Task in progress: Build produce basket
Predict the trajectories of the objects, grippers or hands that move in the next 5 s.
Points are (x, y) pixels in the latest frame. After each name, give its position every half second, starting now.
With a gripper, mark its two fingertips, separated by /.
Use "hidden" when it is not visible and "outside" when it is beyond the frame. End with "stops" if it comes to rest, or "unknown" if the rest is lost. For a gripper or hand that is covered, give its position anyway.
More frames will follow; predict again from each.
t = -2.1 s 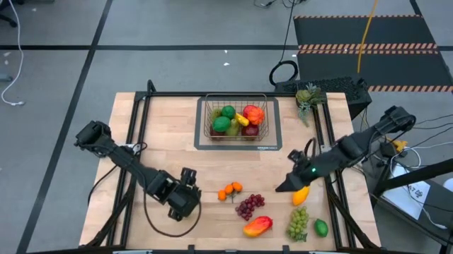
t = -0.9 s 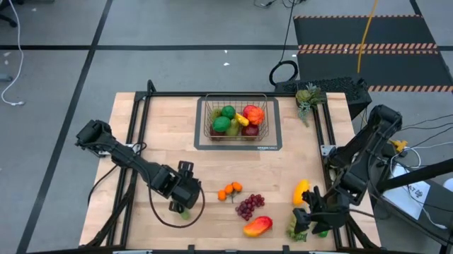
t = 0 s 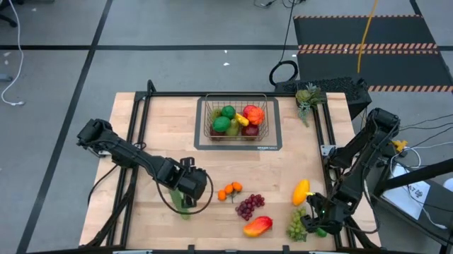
green lime: (321, 228) (321, 228) (321, 228) (321, 228) (322, 228) (320, 229) (312, 231) (296, 220) (281, 201) (265, 183) (260, 169)
robot's left gripper: (197, 178)/(198, 190) (203, 177)/(205, 188) (205, 171)/(207, 182) (206, 168)/(208, 180) (206, 168)/(208, 180) (207, 167)/(208, 179) (206, 167)/(208, 178) (206, 167)/(208, 179) (205, 165)/(207, 176) (215, 174)/(220, 182) (230, 175)/(237, 180)
robot's right gripper: (309, 233)/(327, 227) (313, 228)/(328, 220) (320, 228)/(330, 218) (317, 236)/(327, 225) (317, 230)/(326, 220) (319, 232)/(325, 225) (311, 236)/(318, 231) (287, 210)/(292, 211) (264, 178)/(266, 180) (258, 172)/(257, 171) (259, 164)/(255, 158)

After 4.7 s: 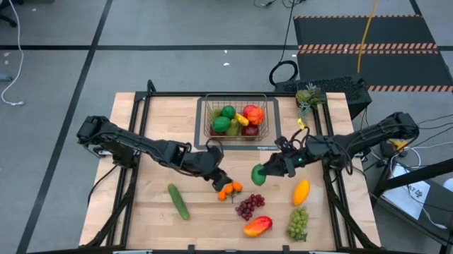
green lime: (259, 175) (261, 165) (264, 155) (267, 150) (267, 149) (264, 143) (261, 137) (260, 135) (259, 135) (259, 135) (254, 124)
robot's left gripper: (226, 175)/(232, 181) (231, 172)/(237, 176) (231, 165)/(238, 169) (232, 159)/(239, 163) (238, 155)/(244, 161) (245, 144)/(250, 154) (245, 136)/(253, 150) (251, 134)/(257, 146) (256, 133)/(262, 145) stops
robot's right gripper: (258, 172)/(257, 170) (261, 163)/(256, 154) (266, 157)/(263, 143) (269, 154)/(267, 141) (270, 154)/(266, 141) (268, 145)/(265, 135) (261, 139)/(262, 128) stops

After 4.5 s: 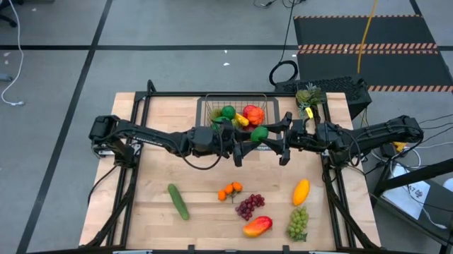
green lime: (259, 135) (254, 124) (250, 114) (246, 105) (249, 114) (253, 124) (255, 126) (257, 129) stops
robot's left gripper: (257, 135)/(261, 143) (257, 135)/(261, 142) (254, 125)/(258, 131) (241, 99)/(245, 105) (247, 115)/(250, 122) (249, 121)/(251, 131) (243, 110)/(247, 121) (237, 133)/(241, 141) (231, 169)/(235, 175) (228, 190)/(232, 195) (229, 189)/(233, 195)
robot's right gripper: (259, 138)/(261, 128) (261, 139)/(261, 125) (284, 126)/(282, 108) (284, 115)/(289, 102) (289, 102)/(298, 94) (288, 103)/(296, 96) (279, 121)/(280, 114) (279, 171)/(277, 159) (299, 193)/(290, 176) (307, 196)/(294, 181) (306, 198)/(295, 183)

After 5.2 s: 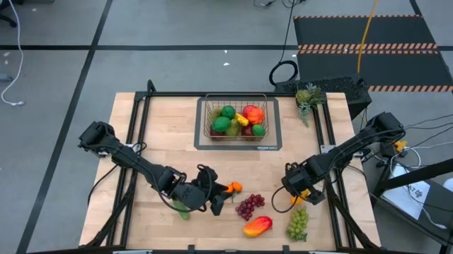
yellow mango: (300, 192) (299, 191) (299, 191) (298, 191) (289, 194) (279, 198) (280, 176) (281, 155) (282, 133) stops
robot's left gripper: (229, 189)/(233, 195) (229, 188)/(233, 194) (229, 186)/(233, 192) (230, 185)/(234, 191) (234, 179)/(238, 184) (243, 170)/(246, 177) (244, 165)/(247, 172) (247, 161)/(250, 167) stops
robot's right gripper: (307, 198)/(296, 183) (307, 197)/(296, 183) (305, 196)/(297, 184) (305, 197)/(299, 185) (292, 203)/(290, 191) (284, 204)/(276, 194) (283, 172)/(272, 162) (283, 150)/(277, 136) (279, 142)/(281, 123) (281, 141)/(279, 124) (284, 136)/(274, 131)

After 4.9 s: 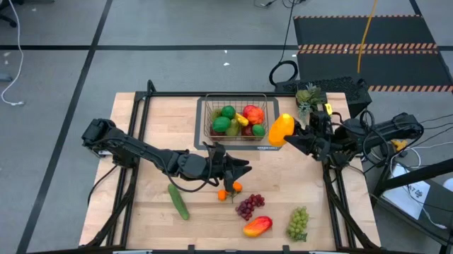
yellow mango: (281, 130) (276, 134) (271, 139) (268, 141) (265, 143) (265, 144) (265, 142) (263, 130) (259, 114) (245, 91) (238, 89)
robot's left gripper: (250, 163)/(252, 169) (251, 154)/(253, 160) (255, 131)/(260, 138) (254, 123)/(263, 131) (265, 131)/(274, 139) (271, 134)/(276, 141) (271, 135)/(276, 141) (271, 131)/(275, 137) (263, 103)/(267, 108) (245, 83)/(252, 88) (245, 82)/(247, 93)
robot's right gripper: (284, 136)/(275, 129) (276, 139)/(269, 140) (274, 141)/(268, 142) (270, 143)/(266, 143) (266, 146)/(264, 145) (266, 146)/(264, 145) (266, 147)/(264, 145) (273, 147)/(268, 146) (288, 141)/(278, 138) (286, 128)/(280, 128) (290, 103)/(286, 109)

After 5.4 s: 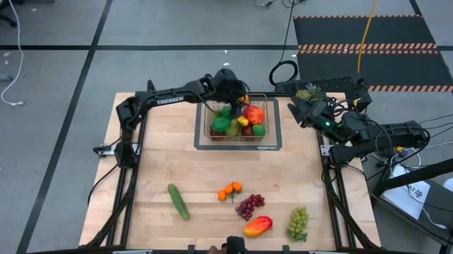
yellow mango: (240, 98) (241, 109) stops
robot's left gripper: (246, 94)/(247, 105) (242, 89)/(245, 105) (232, 87)/(239, 98) (235, 143)/(238, 152) (231, 191)/(236, 205) (236, 211)/(243, 222) (229, 203)/(237, 209) (228, 195)/(237, 197) (225, 196)/(234, 197) (226, 195)/(231, 196) (229, 195)/(230, 196)
robot's right gripper: (291, 97)/(288, 105) (282, 101)/(279, 108) (278, 106)/(274, 110) (284, 116)/(279, 114) (288, 138)/(279, 133) (294, 148)/(282, 147) stops

